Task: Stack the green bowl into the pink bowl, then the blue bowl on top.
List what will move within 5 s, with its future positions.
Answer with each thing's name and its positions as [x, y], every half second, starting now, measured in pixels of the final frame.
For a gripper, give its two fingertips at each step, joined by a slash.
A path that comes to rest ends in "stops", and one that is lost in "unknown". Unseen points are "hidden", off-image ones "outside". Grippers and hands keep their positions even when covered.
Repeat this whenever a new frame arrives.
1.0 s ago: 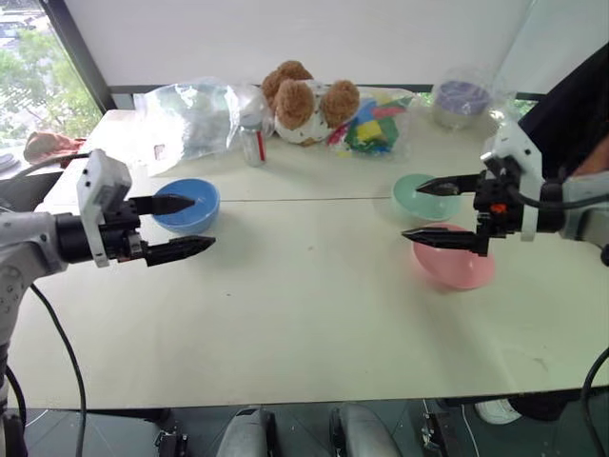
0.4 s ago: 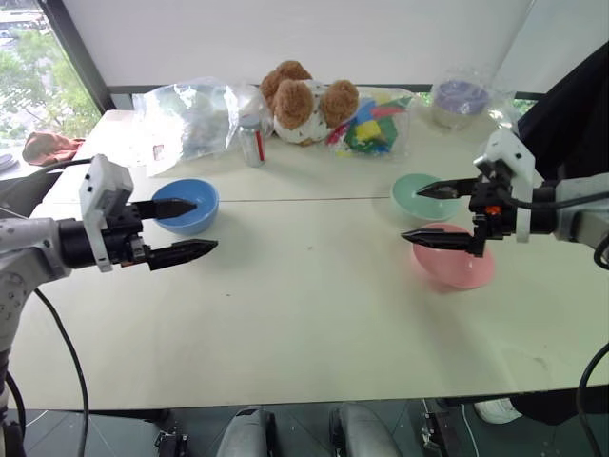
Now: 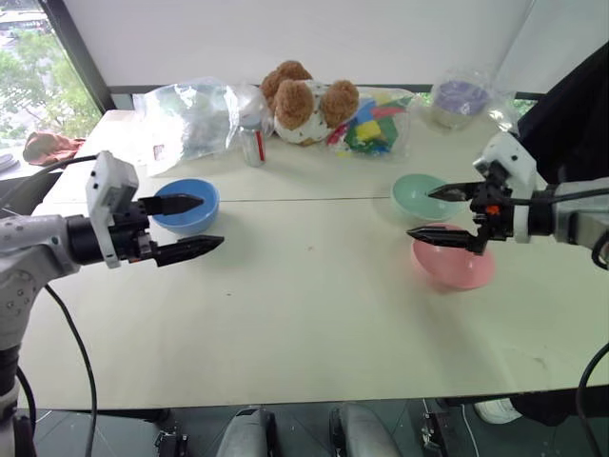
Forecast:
pink bowl: [453, 257] [451, 256] [442, 250] [322, 266] [316, 257] [320, 257] [314, 256] stops
green bowl: [426, 200] [424, 200] [426, 200] [428, 201] [424, 200] [427, 202] [423, 199] [412, 194] [334, 224] [313, 253] [315, 253]
left gripper: [205, 201]/[226, 239] [216, 208]/[236, 246] [213, 201]/[234, 238] [214, 191]/[234, 228] [212, 195]/[233, 232] [221, 192]/[240, 230] [228, 205]/[242, 246] [231, 212]/[241, 255] [224, 208]/[235, 250] [222, 211]/[234, 252] [202, 197]/[224, 237]
right gripper: [426, 194]/[406, 232] [439, 263]/[417, 291] [431, 266]/[418, 277] [329, 291]/[327, 305] [312, 281]/[324, 302] [386, 153]/[383, 204] [401, 190]/[397, 216] [400, 212]/[394, 224] [345, 243]/[341, 259] [322, 266]/[334, 284] [321, 165]/[326, 216]

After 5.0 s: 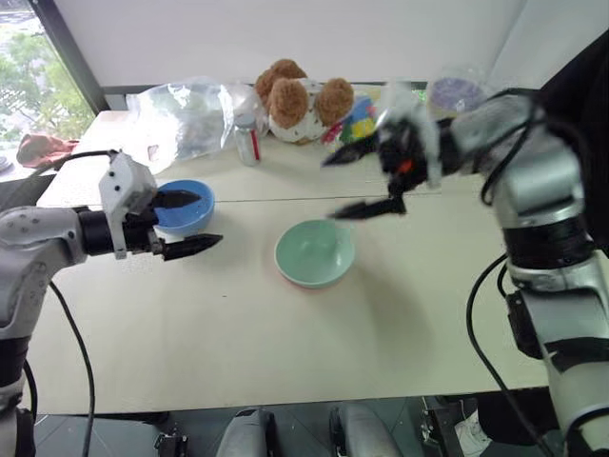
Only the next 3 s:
blue bowl: [182, 208] [187, 207] [176, 202] [276, 152] [292, 190] [309, 227] [316, 249]
left gripper: [202, 197]/[224, 237] [178, 209]/[197, 236] [189, 220]/[198, 227] [260, 171]/[281, 192] [286, 188]/[290, 219] [313, 205]/[300, 246] [322, 178]/[311, 228]
right gripper: [321, 165]/[326, 216] [359, 155]/[340, 189] [361, 150]/[341, 192] [389, 157]/[367, 197] [406, 181]/[385, 224] [424, 205]/[403, 251] [431, 223]/[411, 270]

